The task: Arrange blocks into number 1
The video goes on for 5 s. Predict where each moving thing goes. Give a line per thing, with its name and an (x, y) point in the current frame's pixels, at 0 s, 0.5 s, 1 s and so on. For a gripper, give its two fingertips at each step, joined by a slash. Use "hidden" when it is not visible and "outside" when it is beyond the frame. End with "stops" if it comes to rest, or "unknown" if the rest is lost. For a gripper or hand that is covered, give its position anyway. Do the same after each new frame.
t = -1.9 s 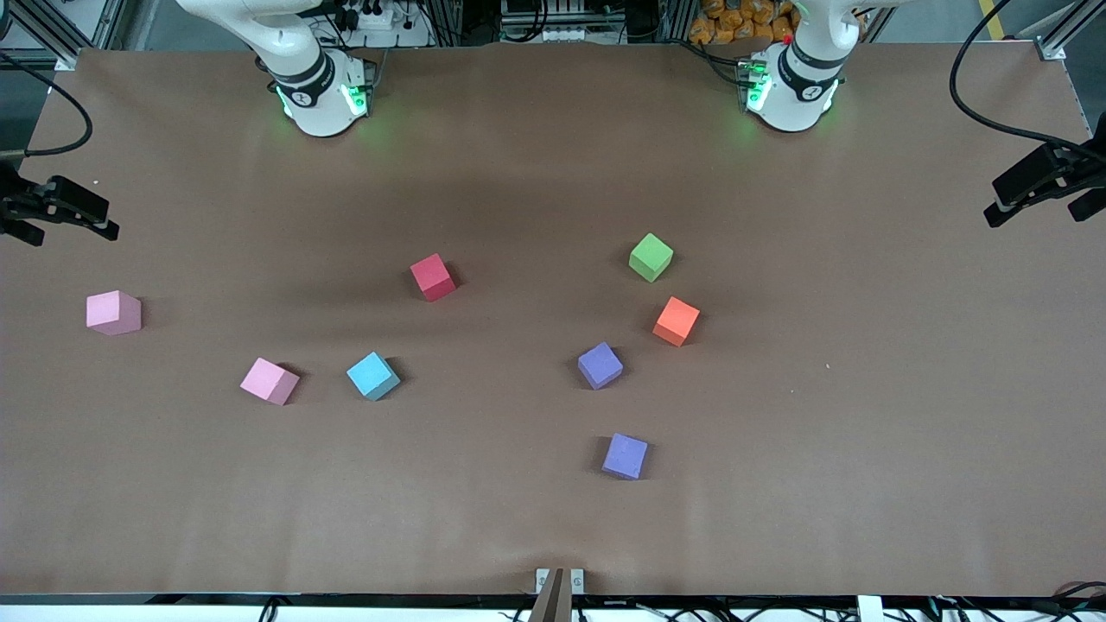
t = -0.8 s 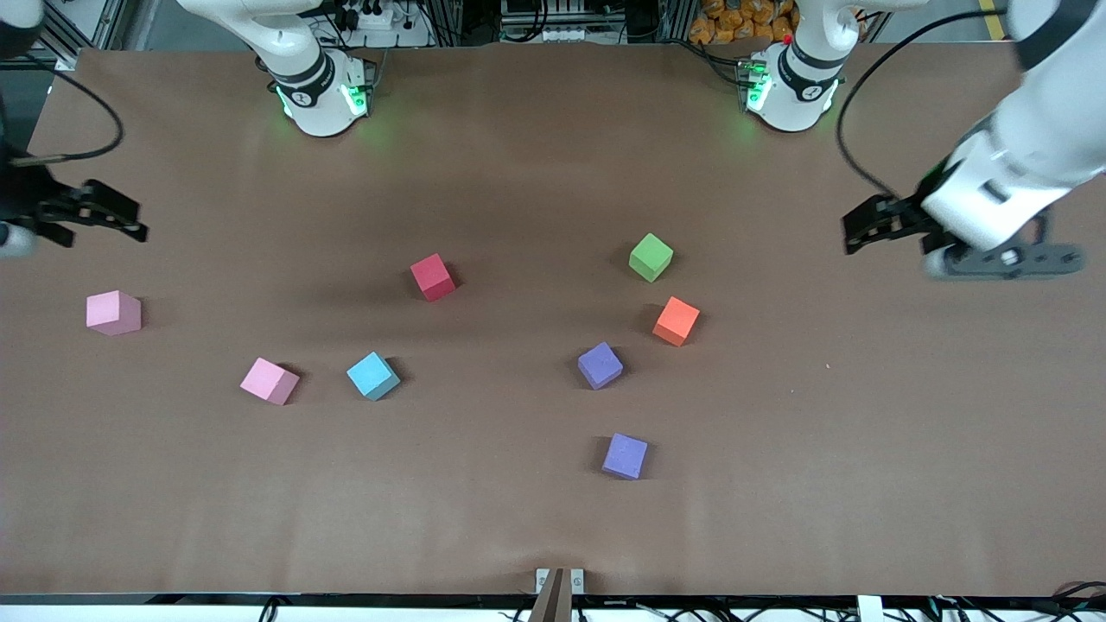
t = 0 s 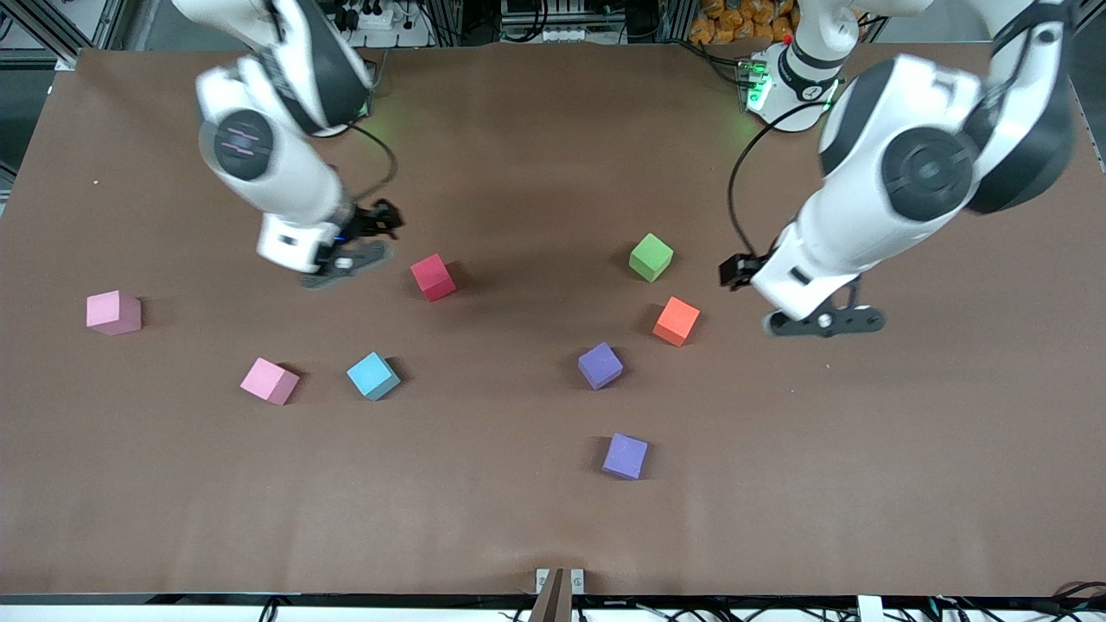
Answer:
red cube: (432, 276) (432, 276) (432, 276) (435, 273) (478, 233) (521, 193) (543, 175) (544, 176) hidden hidden (544, 176)
robot's left gripper: (733, 288)/(795, 284) (700, 316)/(757, 312) (681, 320)/(735, 324) (672, 314)/(722, 328) (673, 300)/(720, 314) (673, 298)/(719, 312) (664, 300)/(709, 315) (655, 300)/(698, 315) (659, 303)/(701, 322) (657, 309)/(698, 328) (662, 318)/(689, 328)
robot's right gripper: (344, 257)/(393, 235) (407, 268)/(449, 244) (409, 276)/(448, 253) (414, 287)/(449, 265) (439, 256)/(464, 244) (503, 184)/(528, 181) (533, 168)/(557, 167) (532, 176)/(559, 175) (517, 180)/(561, 181) (451, 246)/(499, 254) (352, 321)/(403, 312)

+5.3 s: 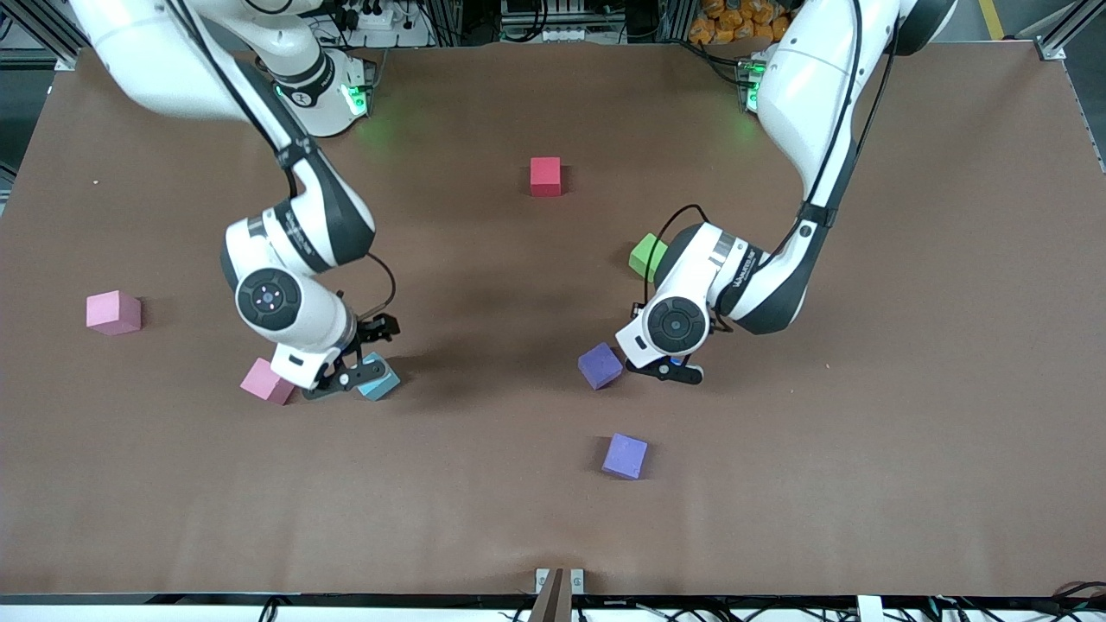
light blue cube: (373, 375) (373, 375) (373, 375) (373, 375) (374, 375) (376, 375) (395, 365) (411, 354) (424, 344) hidden hidden
robot's left gripper: (657, 314)/(686, 319) (620, 292)/(649, 288) (567, 261)/(595, 257) (534, 235)/(562, 235) (525, 225)/(552, 224) (537, 222)/(563, 221) (533, 214)/(559, 212) (530, 206)/(557, 205) (525, 201)/(566, 196) (532, 207)/(576, 202) (581, 243)/(627, 239)
robot's right gripper: (338, 355)/(386, 338) (345, 383)/(389, 363) (354, 389)/(396, 367) (361, 389)/(388, 373) (366, 389)/(392, 374) (367, 389)/(394, 374) (379, 375)/(407, 364) (402, 353)/(432, 346) (406, 350)/(436, 344) (438, 321)/(469, 318) (486, 285)/(516, 284)

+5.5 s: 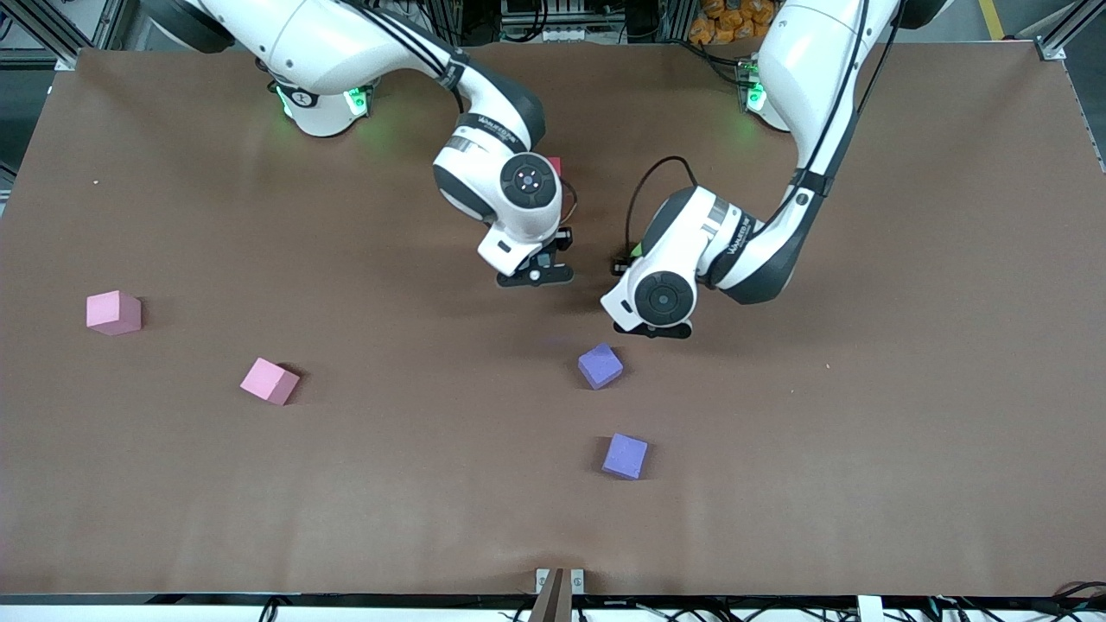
robot's left gripper: (629, 263)/(677, 266) (638, 257)/(682, 275) (640, 253)/(684, 271) (659, 265)/(703, 283) (655, 263)/(699, 281) (645, 254)/(688, 274) (633, 241)/(673, 262) (628, 240)/(665, 264) (628, 243)/(664, 267) (631, 246)/(665, 269) (638, 248)/(662, 264)
robot's right gripper: (516, 254)/(545, 251) (524, 253)/(551, 250) (529, 249)/(556, 247) (532, 244)/(559, 243) (521, 248)/(559, 249) (479, 273)/(526, 273) (339, 325)/(391, 324) (266, 360)/(314, 340) (246, 387)/(284, 352) (242, 401)/(274, 362) (251, 399)/(281, 362)

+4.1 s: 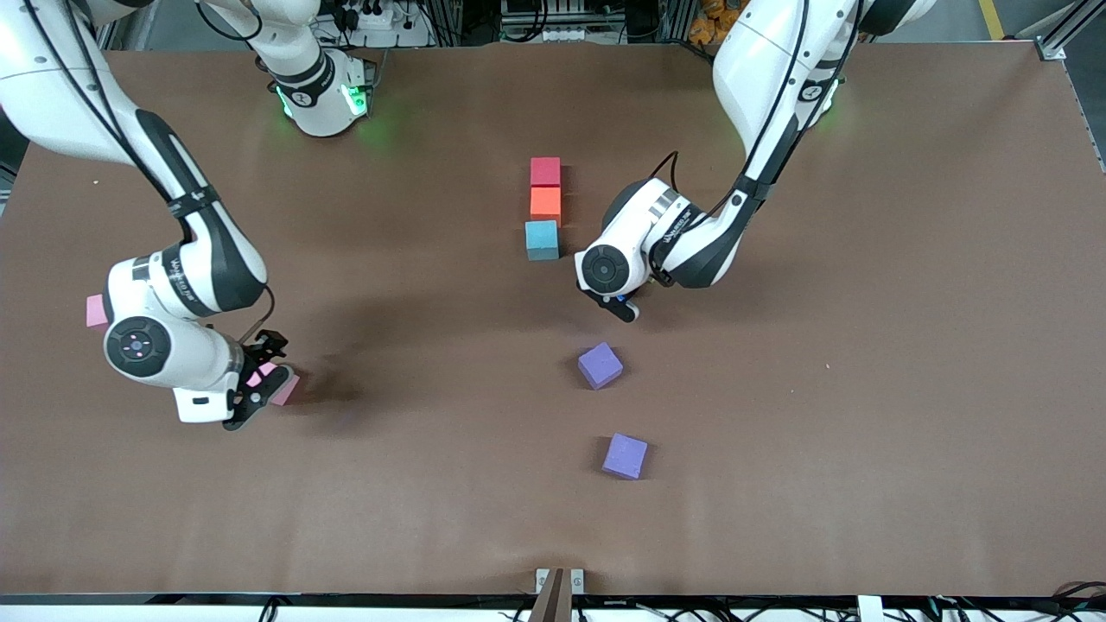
pink cube: (270, 382) (270, 382) (270, 382) (279, 379) (305, 373) (313, 372) stops
robot's left gripper: (629, 245)/(664, 269) (632, 245)/(666, 268) (639, 250)/(662, 265) (639, 270)/(667, 280) (615, 277)/(646, 276) (574, 283)/(605, 281) (560, 299)/(591, 298) (531, 277)/(559, 277) (527, 271)/(555, 271) (533, 261)/(561, 260) (535, 260)/(563, 257)
robot's right gripper: (242, 391)/(278, 355) (245, 401)/(277, 362) (253, 398)/(279, 365) (263, 390)/(283, 367) (290, 379)/(313, 358) (296, 378)/(320, 358) stops

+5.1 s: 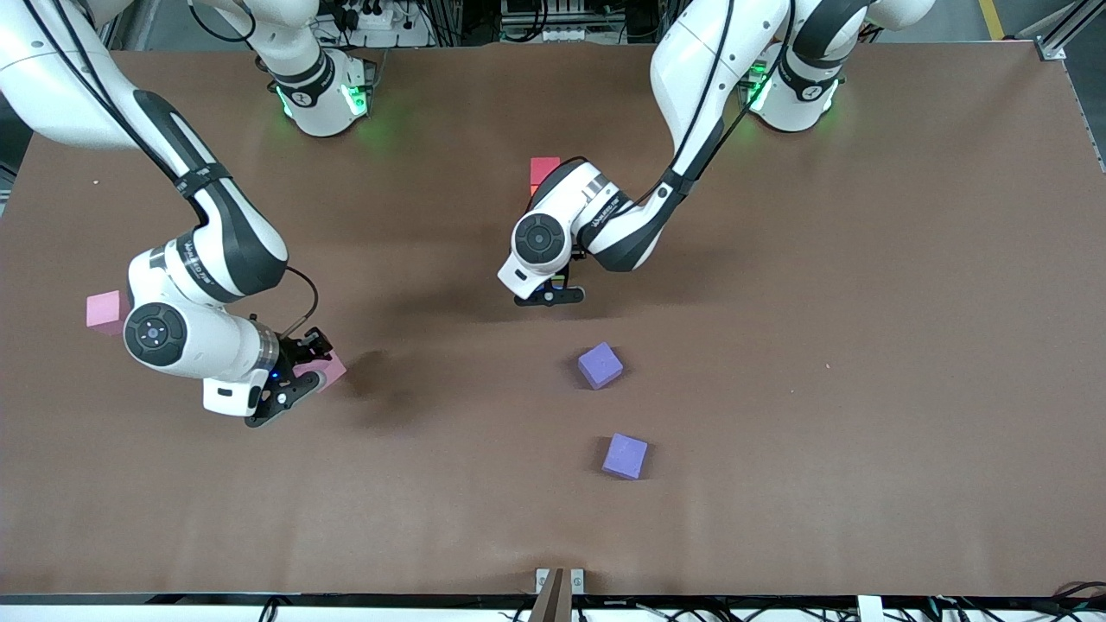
pink cube: (320, 370) (320, 370) (343, 366) (384, 356) (466, 326) (521, 300) (534, 295) (547, 289) stops
robot's left gripper: (534, 259)/(564, 257) (528, 258)/(571, 253) (575, 295)/(623, 291) (691, 360)/(745, 348) (818, 377)/(881, 362) (887, 346)/(956, 326) (941, 298)/(1017, 288) (939, 245)/(1017, 245) stops
robot's right gripper: (301, 374)/(326, 356) (301, 374)/(326, 356) (303, 373)/(330, 357) (364, 361)/(393, 348) (457, 326)/(487, 317) (511, 305)/(540, 298) (535, 296)/(563, 289) (534, 293)/(563, 290) (539, 287)/(567, 285) (539, 285)/(567, 283) (526, 288)/(570, 286)

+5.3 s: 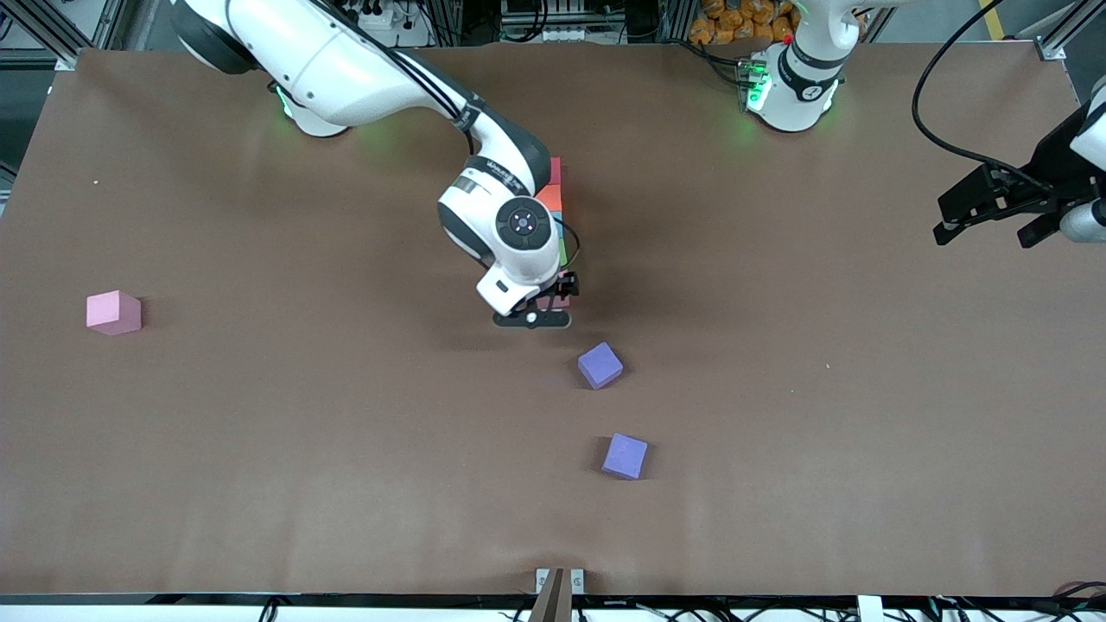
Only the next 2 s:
robot's left gripper: (939, 240)/(1017, 241) (944, 241)/(1021, 241) (947, 242)/(1023, 240) (945, 235)/(1022, 233) (973, 230)/(1052, 227)
robot's right gripper: (514, 295)/(560, 295) (475, 306)/(528, 314) (386, 303)/(441, 321) (278, 290)/(338, 310) (115, 260)/(185, 267)

